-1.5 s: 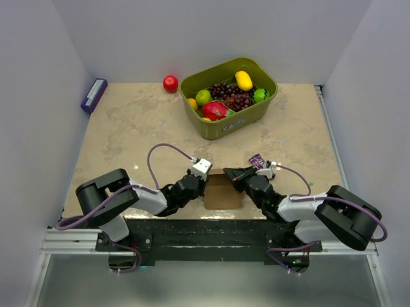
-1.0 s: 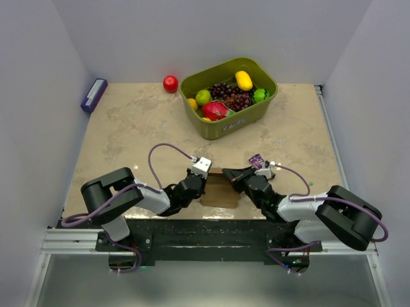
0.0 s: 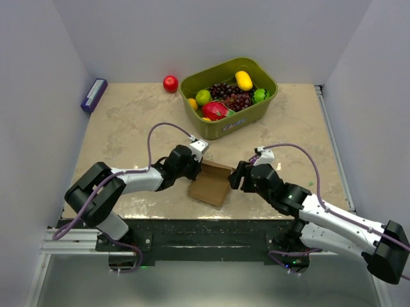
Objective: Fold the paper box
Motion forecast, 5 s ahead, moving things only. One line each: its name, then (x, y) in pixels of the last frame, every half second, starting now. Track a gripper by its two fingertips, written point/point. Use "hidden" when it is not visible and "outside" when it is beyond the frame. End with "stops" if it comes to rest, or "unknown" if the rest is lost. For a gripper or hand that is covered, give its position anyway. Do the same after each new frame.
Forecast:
brown paper box: (212, 182) (211, 182) (209, 182) (208, 180) (207, 179) (206, 177) (206, 177) (204, 172) (203, 177) stops
robot's left gripper: (200, 168)/(201, 169) (199, 169)/(200, 169) (198, 167)/(198, 168) (197, 163)/(198, 163) (196, 162)/(197, 162) (196, 160)/(196, 160) (188, 164)/(197, 167) (185, 158)/(199, 163) (185, 158)/(198, 162) (180, 152)/(192, 153) (185, 154)/(194, 155)
robot's right gripper: (229, 177)/(243, 178) (232, 179)/(244, 179) (235, 178)/(235, 178) (235, 178)/(235, 178) (234, 177)/(234, 177) (232, 177)/(232, 177) (232, 177)/(232, 177) (228, 175)/(229, 175) (223, 177)/(236, 173) (219, 165)/(231, 166) (218, 164)/(226, 166)

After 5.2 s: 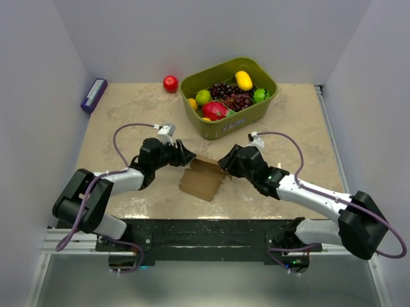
robot's right gripper: (219, 161)/(226, 164) (218, 162)/(224, 165) (218, 163)/(222, 165) (218, 164)/(222, 166) (218, 164)/(223, 166) (220, 162)/(227, 164) (216, 162)/(222, 164) (215, 161)/(220, 163) (214, 161)/(216, 162) stops

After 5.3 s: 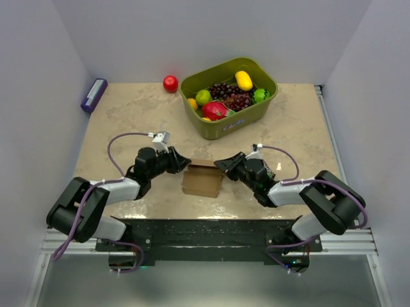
robot's left gripper: (187, 160)/(190, 160) (179, 161)/(189, 163) (196, 177)/(203, 181) (207, 191)/(213, 195) (214, 186)/(218, 189) (214, 190)/(216, 191) stops
robot's right gripper: (215, 162)/(216, 163) (215, 157)/(223, 163) (216, 164)/(223, 165) (226, 168)/(230, 169) (227, 169)/(228, 169) (221, 176)/(221, 176) (224, 181)/(224, 181) (222, 180)/(224, 180) (224, 167)/(226, 167) (228, 166)/(229, 166) (222, 162)/(223, 162)

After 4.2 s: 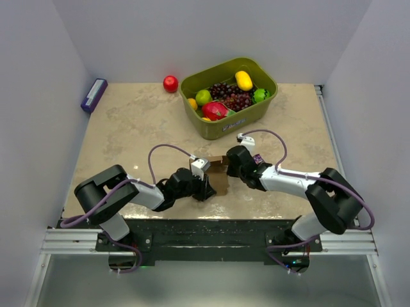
robot's right gripper: (229, 167)/(230, 167) (226, 166)/(227, 166) (221, 163)/(221, 163) (221, 162)/(222, 162) (223, 164)/(224, 164) (225, 165)/(225, 165) (225, 165)/(226, 166) (227, 166)/(227, 166) (221, 165)/(221, 165) (219, 164)/(220, 164) (219, 161)/(224, 161)

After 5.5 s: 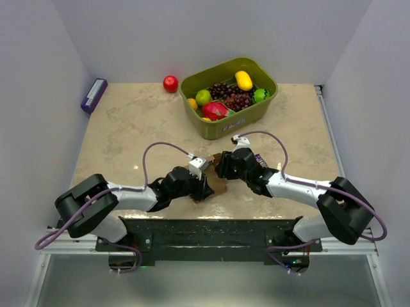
robot's right gripper: (216, 169)/(224, 168) (215, 173)/(220, 173) (219, 164)/(222, 164) (222, 164)/(223, 164) (222, 162)/(223, 162) (222, 162)/(223, 162) (218, 162)/(219, 162) (217, 164)/(218, 164) (215, 162)/(216, 162) (213, 161)/(214, 161) (210, 165)/(211, 165)

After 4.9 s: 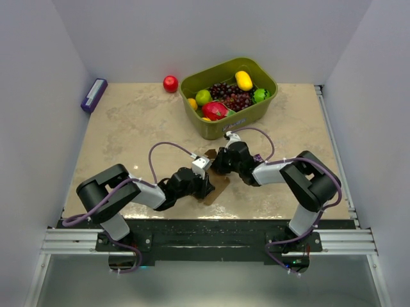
brown paper box: (206, 178) (205, 178) (204, 178) (204, 179) (206, 181) (210, 185) (214, 191) (217, 194) (215, 193) (212, 194) (211, 194)
robot's left gripper: (213, 186)/(214, 187) (208, 186)/(214, 191) (202, 166)/(213, 176) (185, 165)/(197, 176) (186, 167)/(191, 173) (196, 175)/(199, 179) (204, 184)/(206, 188) (203, 183)/(205, 187) (201, 181)/(203, 184) (198, 182)/(201, 185) (196, 182)/(199, 185)
robot's right gripper: (210, 165)/(211, 165) (211, 161)/(221, 161) (221, 153)/(233, 152) (221, 160)/(232, 159) (223, 160)/(233, 159) (232, 158)/(242, 155) (236, 174)/(245, 171) (233, 176)/(242, 172) (231, 175)/(232, 175) (225, 181)/(225, 181) (218, 184)/(219, 184)

